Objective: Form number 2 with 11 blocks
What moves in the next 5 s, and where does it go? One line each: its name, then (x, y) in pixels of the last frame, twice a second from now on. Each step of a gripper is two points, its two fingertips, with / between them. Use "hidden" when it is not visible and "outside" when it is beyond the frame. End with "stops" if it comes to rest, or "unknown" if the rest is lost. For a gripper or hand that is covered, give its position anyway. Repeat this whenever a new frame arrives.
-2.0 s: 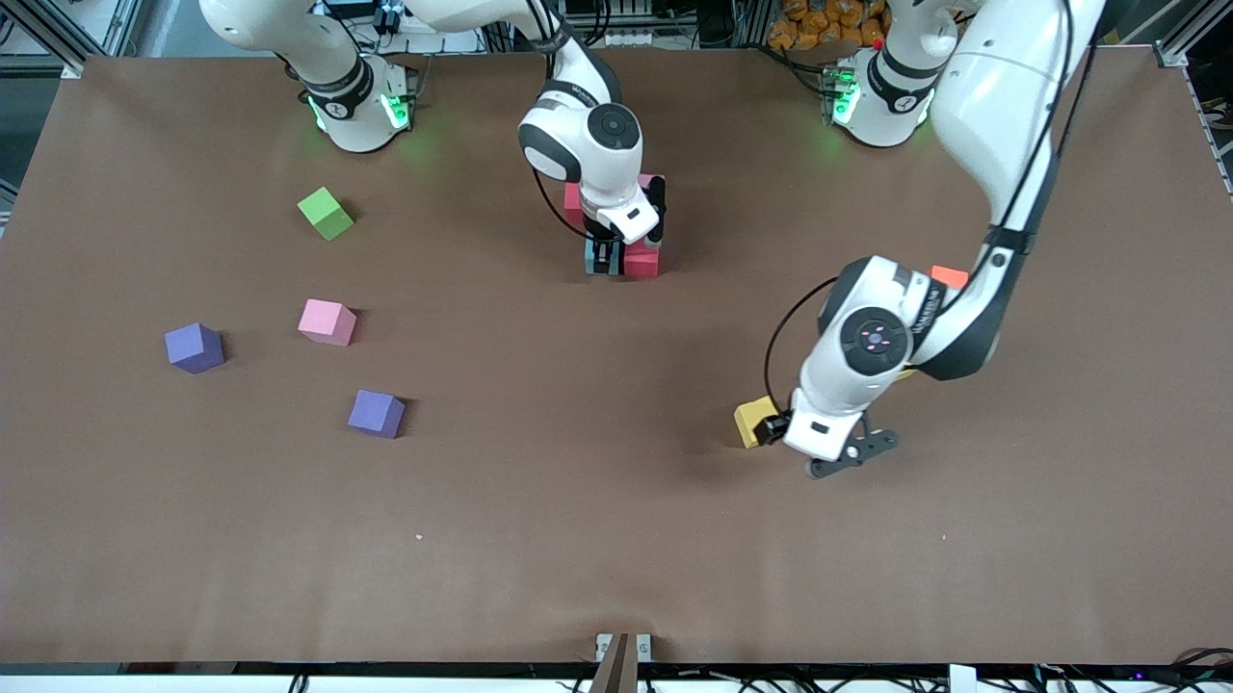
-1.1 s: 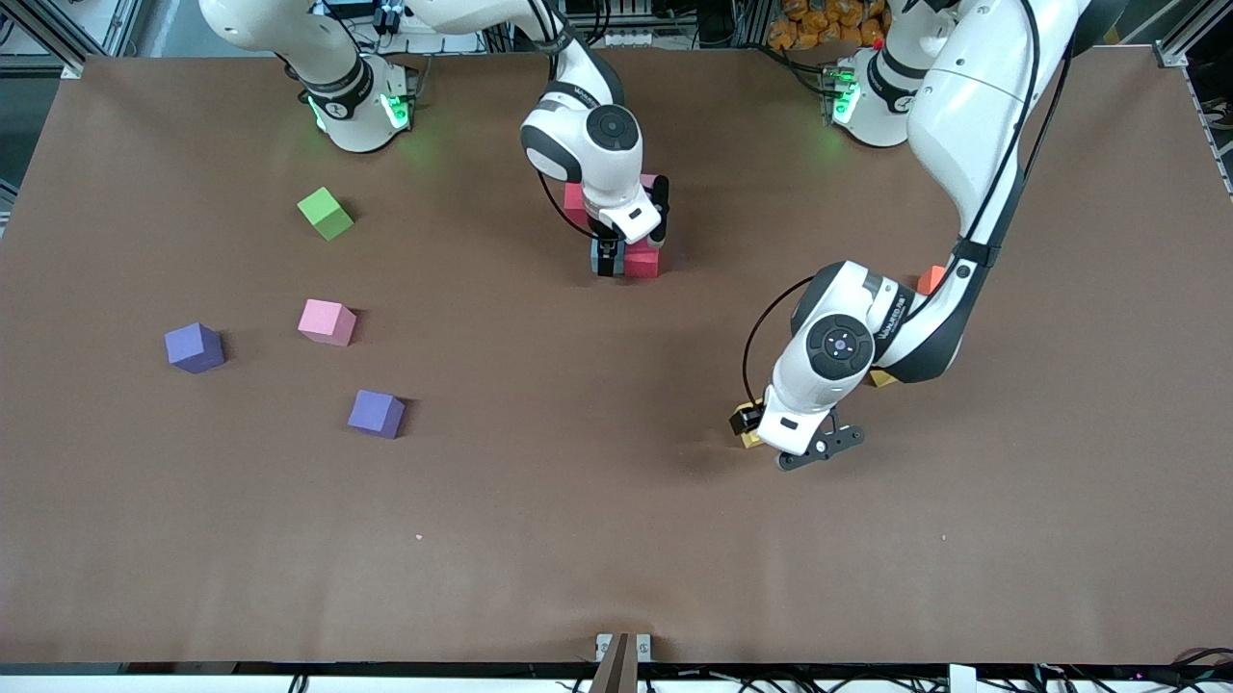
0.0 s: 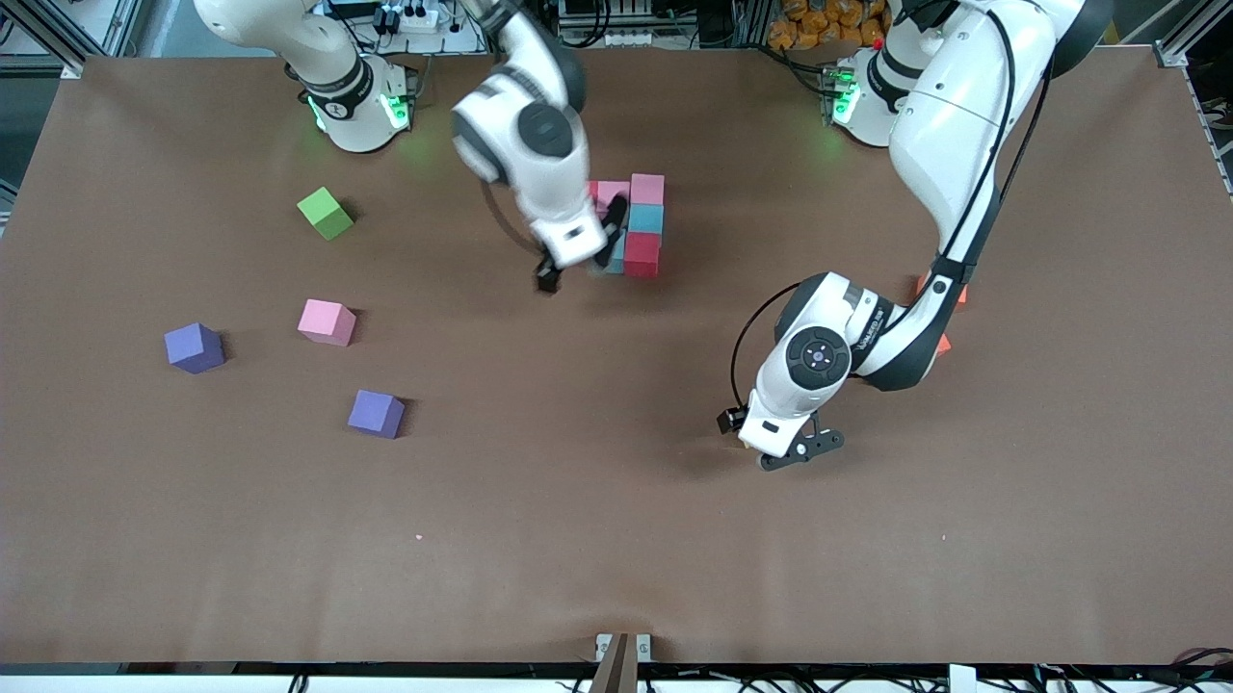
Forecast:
yellow block: (757, 422) (741, 418) (725, 414) (646, 359) (590, 301) (570, 268) (560, 249) (561, 246) (565, 246) stops
purple block: (376, 414) (376, 414) (376, 414) (376, 414) (376, 414) (376, 414) (376, 414) (380, 414) (388, 414) (396, 414) (408, 414)
robot's left gripper: (735, 427)/(783, 410) (742, 425)/(772, 414) (720, 418)/(747, 407) (631, 359)/(652, 338) (577, 297)/(587, 269) (565, 274)/(565, 244) (558, 259)/(557, 231) (550, 253)/(552, 226) (552, 252)/(555, 227) (561, 253)/(565, 228) (567, 254)/(570, 229)
robot's right gripper: (549, 292)/(566, 246) (392, 392)/(434, 349) (321, 430)/(372, 401) (320, 426)/(372, 419) (341, 429)/(391, 432) (347, 420)/(395, 426) (351, 412)/(397, 422) (358, 417)/(386, 424) (360, 421)/(389, 427) (377, 417)/(406, 422) (392, 416)/(421, 421)

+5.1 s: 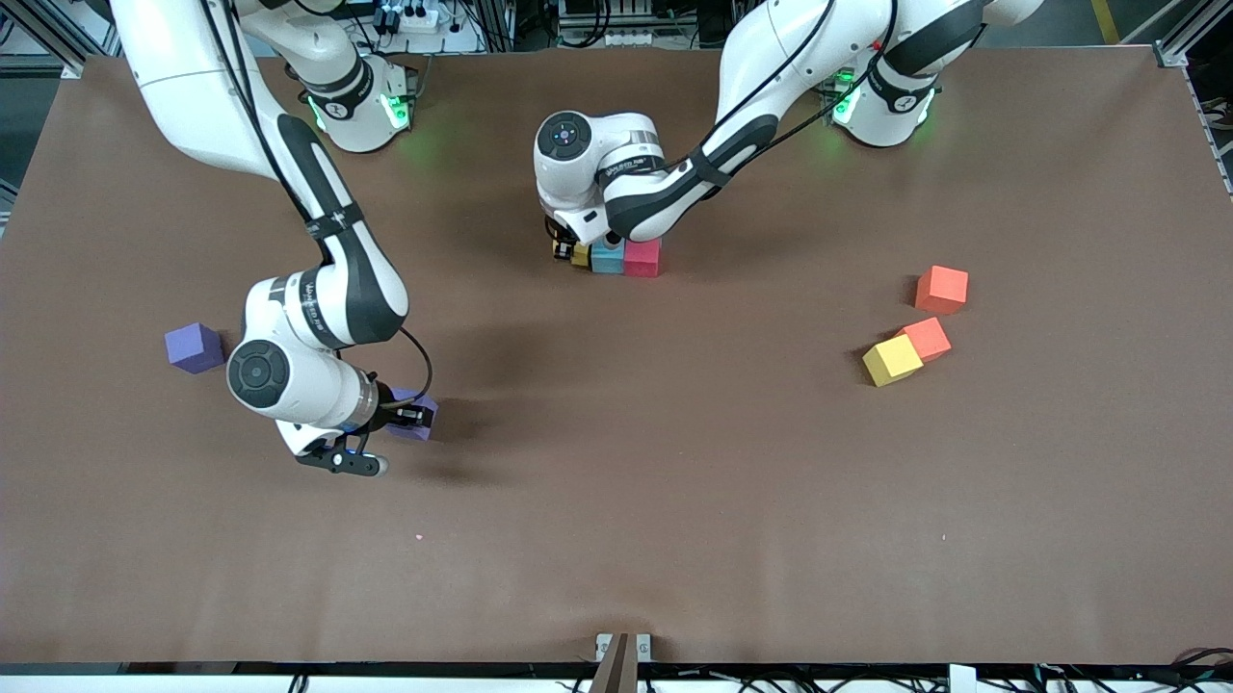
purple block: (410, 414) (414, 416) (418, 416) (418, 416) (431, 411) (491, 381) (543, 334) (572, 294) (570, 288) (573, 282) (574, 278)
robot's left gripper: (567, 254)/(570, 229) (569, 255)/(572, 231) (572, 257)/(575, 232) (578, 266)/(583, 223) (565, 263)/(571, 218) (578, 290)/(583, 241) (647, 345)/(671, 299) (709, 338)/(758, 310) (822, 345)/(881, 323) (912, 348)/(972, 361) (915, 349)/(955, 390)
robot's right gripper: (394, 417)/(423, 421) (398, 418)/(428, 423) (401, 418)/(430, 423) (401, 418)/(430, 423) (405, 416)/(435, 421) (469, 384)/(499, 391) (544, 322)/(574, 325) (556, 294)/(585, 295) stops

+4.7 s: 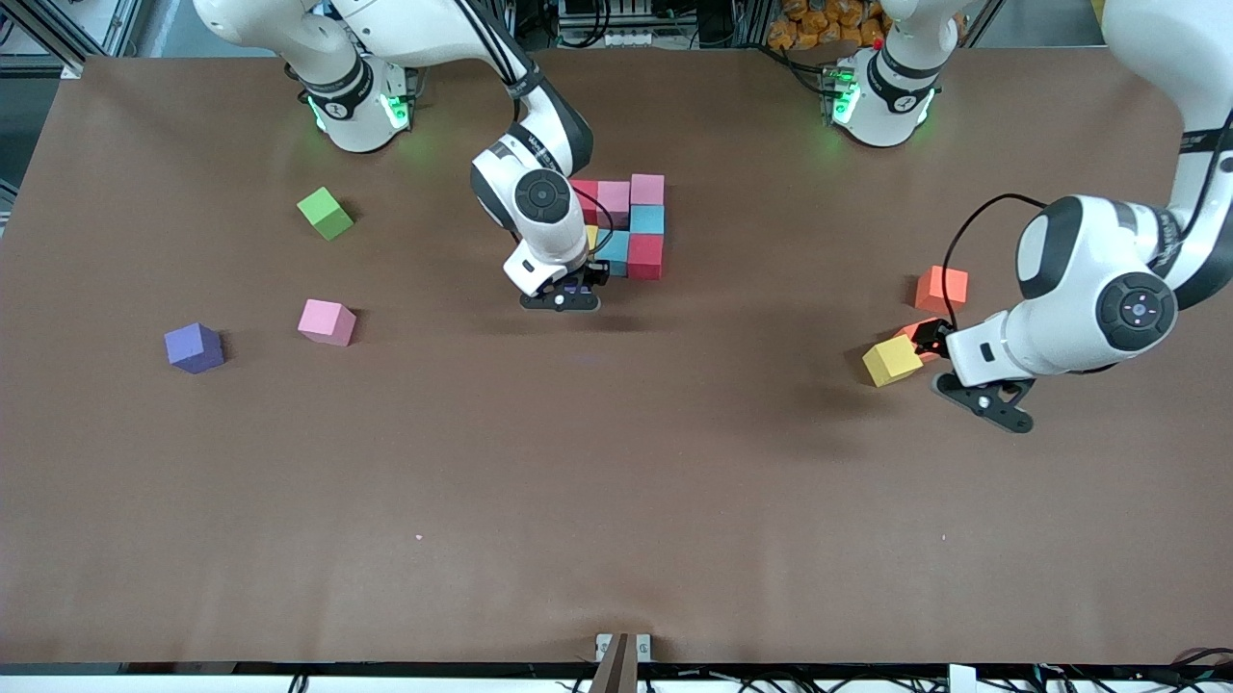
yellow block: (892, 360) (892, 360) (891, 361) (890, 361) (890, 362) (890, 362) (888, 362) (888, 362) (884, 363) (873, 368) (862, 372)
robot's left gripper: (921, 351)/(974, 378) (918, 351)/(952, 396) (904, 351)/(935, 396) (888, 352)/(918, 396) (882, 347)/(910, 391) (885, 338)/(914, 382) (876, 331)/(903, 376) (879, 333)/(905, 378) (879, 338)/(904, 382) (882, 343)/(903, 387) (878, 358)/(894, 385)
robot's right gripper: (559, 287)/(587, 287) (560, 286)/(588, 286) (562, 283)/(590, 283) (564, 280)/(592, 281) (558, 279)/(595, 279) (556, 276)/(604, 278) (524, 278)/(574, 286) (439, 296)/(486, 313) (356, 307)/(403, 319) (319, 307)/(369, 313) (281, 320)/(329, 320)

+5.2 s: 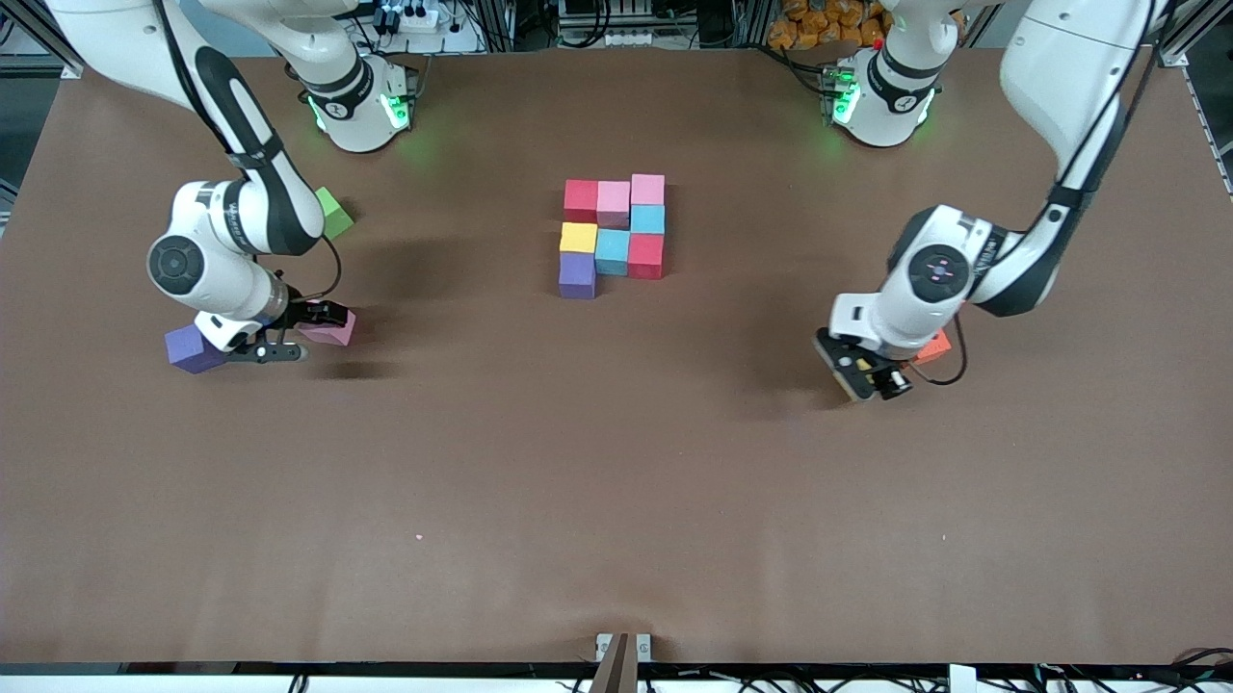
yellow block: (857, 373) (766, 358) (657, 340) (624, 323) hidden hidden (595, 316) (593, 316) (593, 315) (588, 310) (585, 306)
pink block: (327, 321) (327, 321) (327, 321) (327, 321) (329, 320) (334, 316) (345, 316) (349, 315) (366, 314) (390, 314) (393, 314)
robot's left gripper: (853, 363)/(873, 389) (747, 352)/(774, 372) (634, 332)/(665, 343) (595, 318)/(626, 320) (581, 324)/(611, 322) (575, 329)/(604, 326) (565, 318)/(595, 317) (565, 319)/(594, 318) (565, 318)/(595, 317) (566, 312)/(595, 312) (566, 308)/(596, 307)
robot's right gripper: (291, 323)/(339, 322) (295, 323)/(343, 322) (297, 322)/(344, 322) (302, 321)/(348, 323) (312, 322)/(343, 324) (321, 315)/(350, 317) (332, 314)/(362, 317) (334, 314)/(364, 317) (354, 313)/(384, 315) (379, 313)/(408, 314) (379, 314)/(409, 315)

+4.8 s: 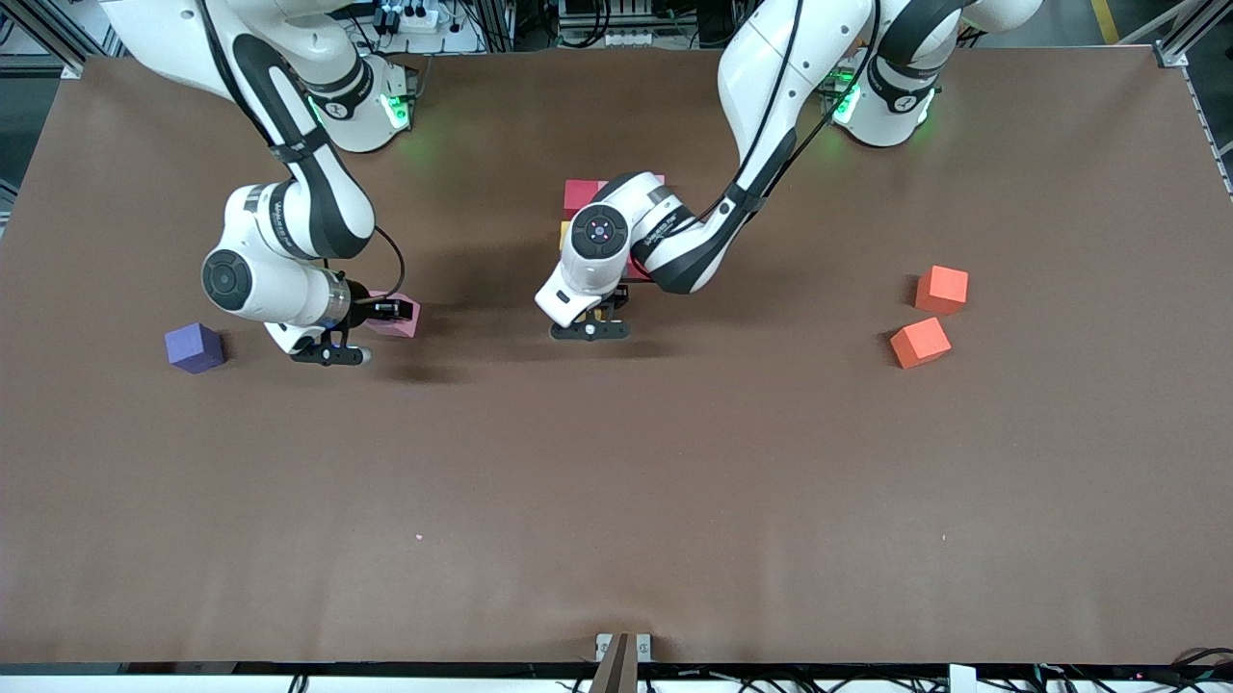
pink block: (391, 314) (395, 315) (399, 317) (429, 314) (486, 304) (552, 299) (597, 313) (627, 319) (632, 307) (623, 304) (614, 306)
robot's left gripper: (566, 309)/(595, 308) (565, 307)/(599, 306) (549, 314)/(599, 313) (603, 299)/(662, 291) (707, 310)/(771, 296) (825, 342)/(888, 327) (883, 343)/(942, 331) (877, 344)/(931, 332) (875, 343)/(927, 333) (892, 346)/(943, 337) (890, 348)/(940, 340)
robot's right gripper: (379, 314)/(409, 315) (379, 314)/(409, 315) (381, 315)/(410, 317) (417, 312)/(447, 318) (474, 298)/(503, 312) (540, 285)/(564, 308) (600, 298)/(617, 328) (627, 309)/(637, 341) (629, 292)/(638, 322) (619, 286)/(628, 315) (611, 294)/(620, 323)

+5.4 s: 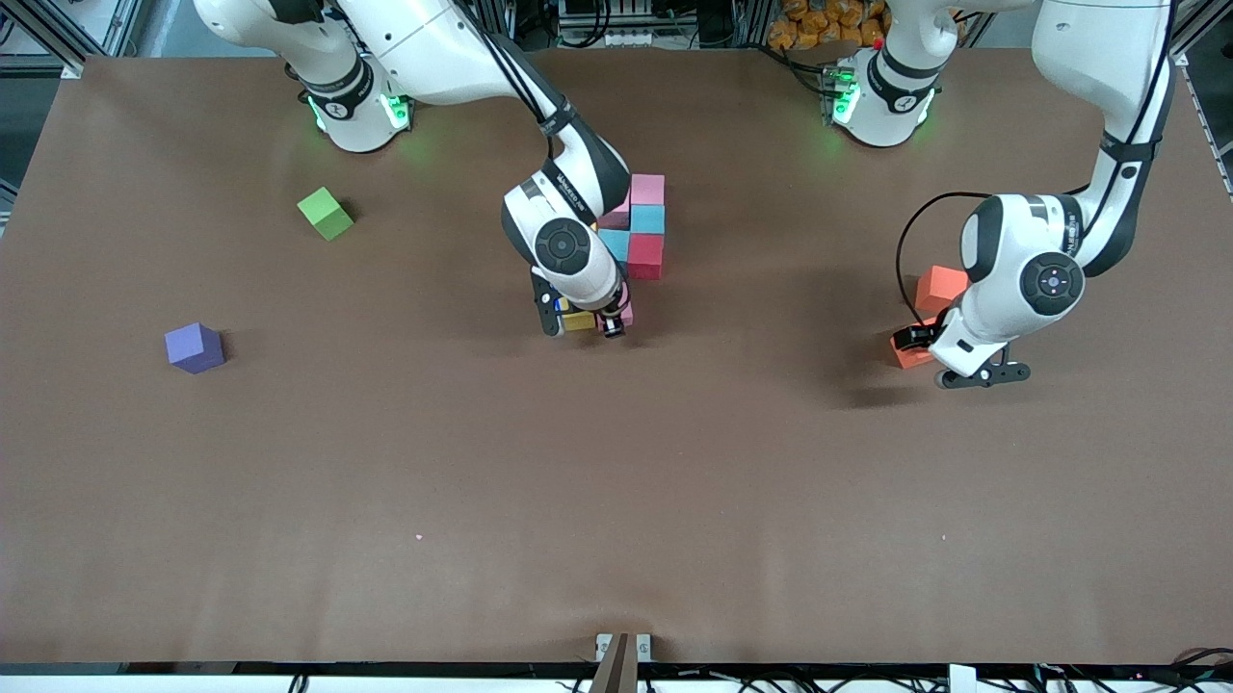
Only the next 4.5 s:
orange block: (919, 343) (921, 343) (922, 343) (892, 348) (849, 354) (800, 348) (755, 338) (727, 333) (700, 332) (678, 330)
robot's left gripper: (904, 347)/(955, 341) (911, 342)/(961, 337) (907, 340)/(951, 336) (881, 351)/(911, 343) (830, 364)/(857, 346) (791, 365)/(807, 336) (747, 354)/(752, 320) (721, 352)/(719, 317) (699, 349)/(691, 316) (677, 345)/(667, 314)
robot's right gripper: (609, 292)/(618, 325) (610, 284)/(622, 331) (602, 269)/(616, 319) (491, 298)/(516, 349) (385, 321)/(425, 362) (270, 323)/(321, 337) (190, 316)/(247, 311) (157, 287)/(224, 276) (80, 261)/(164, 251) (30, 247)/(118, 240)

